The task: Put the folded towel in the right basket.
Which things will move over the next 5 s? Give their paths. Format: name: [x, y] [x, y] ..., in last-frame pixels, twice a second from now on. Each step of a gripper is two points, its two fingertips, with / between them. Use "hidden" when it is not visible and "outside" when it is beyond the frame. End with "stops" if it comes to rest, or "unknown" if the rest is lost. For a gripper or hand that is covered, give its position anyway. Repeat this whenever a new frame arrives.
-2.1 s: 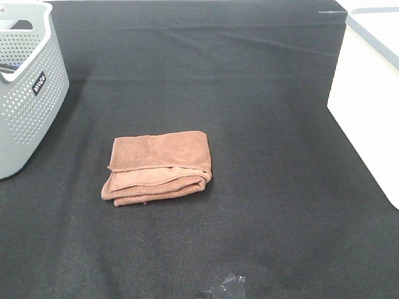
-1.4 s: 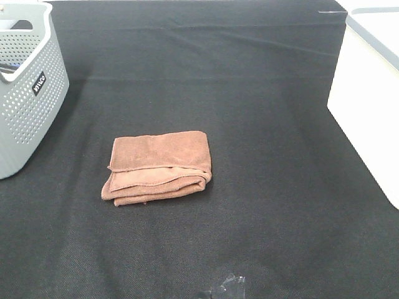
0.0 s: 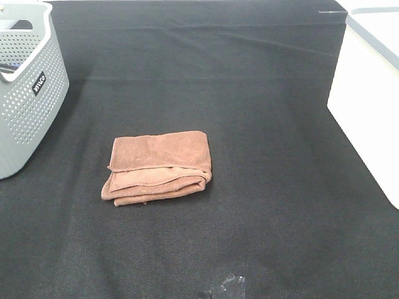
folded brown towel: [159, 167] [159, 167] [159, 167] [159, 167] [159, 167] [159, 167] [159, 167] [159, 167] [159, 167] [157, 168] [146, 170]
black robot gripper: outside outside outside outside outside outside outside [214, 122]/[261, 146] [204, 137]/[246, 163] [181, 142]/[219, 169] [146, 152]/[185, 174]

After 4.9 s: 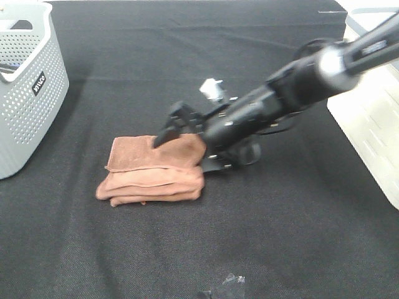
folded brown towel: [153, 169] [127, 173] [126, 183] [170, 106] [301, 6] [387, 16] hidden hidden hidden hidden hidden
black robot gripper: [154, 146]/[196, 171] [129, 169]/[159, 182] [140, 188]/[149, 189] [179, 95]/[188, 99] outside outside outside outside [383, 22]/[398, 37] outside outside

